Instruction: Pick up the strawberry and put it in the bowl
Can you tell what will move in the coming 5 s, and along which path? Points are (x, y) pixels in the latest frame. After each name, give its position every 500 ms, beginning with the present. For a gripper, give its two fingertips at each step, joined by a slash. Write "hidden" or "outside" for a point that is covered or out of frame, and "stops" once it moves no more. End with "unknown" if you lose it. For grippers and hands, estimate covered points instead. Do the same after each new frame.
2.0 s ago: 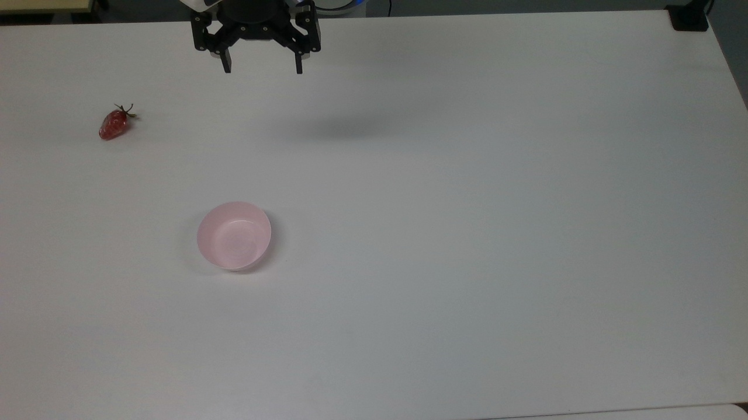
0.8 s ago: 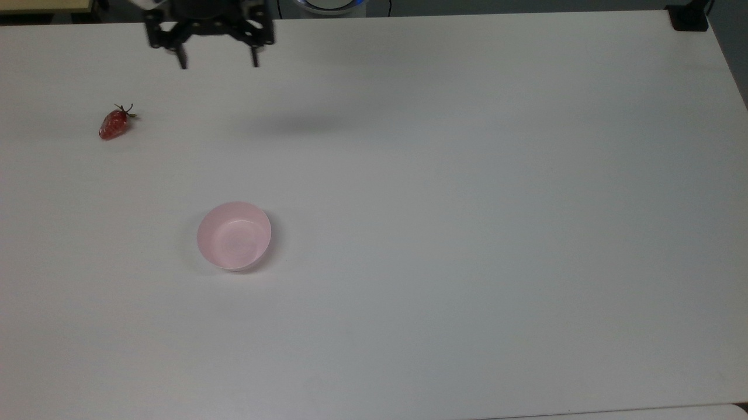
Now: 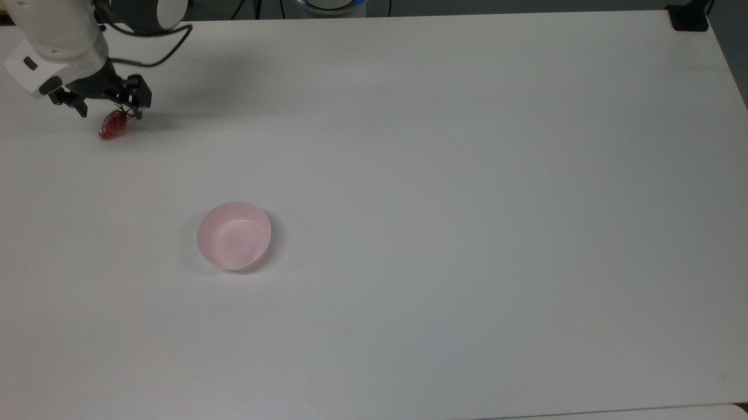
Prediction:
red strawberry: (115, 124) (115, 124) (113, 124) (89, 114) (148, 182) (184, 221) (180, 241) (176, 246) stops
gripper: (88, 113)/(139, 115) (98, 119)/(137, 130) (109, 121)/(127, 126) (89, 114)/(107, 120) (118, 142)/(148, 146) (154, 177)/(192, 179) (120, 168)/(161, 164) (111, 221)/(150, 206) (137, 243)/(170, 223) (147, 254)/(176, 233) (155, 252)/(171, 238)

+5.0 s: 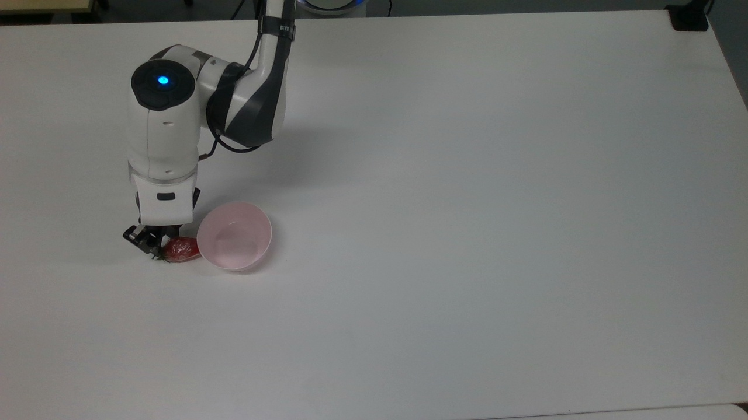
red strawberry: (179, 250) (180, 251) (185, 252) (186, 252) (193, 259) (195, 261) (211, 260) (207, 261) (209, 260) (202, 254) (202, 238)
pink bowl: (235, 236) (235, 236) (235, 236) (235, 236) (238, 236) (252, 239) (284, 241) stops
gripper: (155, 252)/(172, 238) (157, 252)/(171, 240) (158, 250)/(166, 243) (143, 256)/(176, 236) (152, 252)/(189, 239) (163, 252)/(204, 245) (191, 260)/(235, 251) (183, 270)/(228, 264) (192, 271)/(224, 266) (197, 267)/(221, 263) (163, 244)/(189, 241)

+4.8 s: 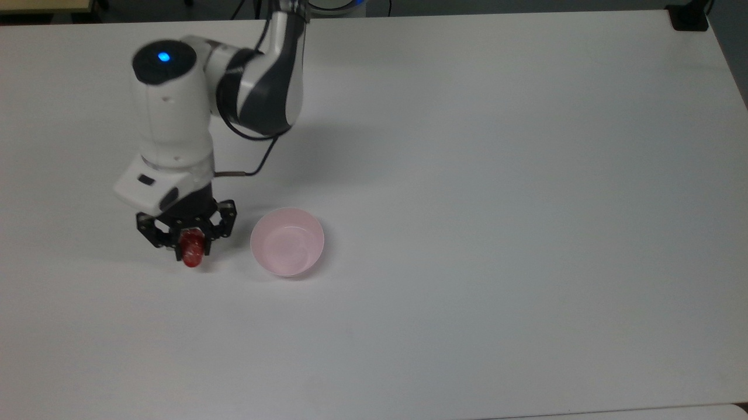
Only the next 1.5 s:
red strawberry: (193, 246) (219, 224) (275, 227) (283, 244)
gripper: (181, 256)/(206, 252) (200, 233)/(226, 228) (277, 237)/(299, 229) (249, 215)/(306, 205)

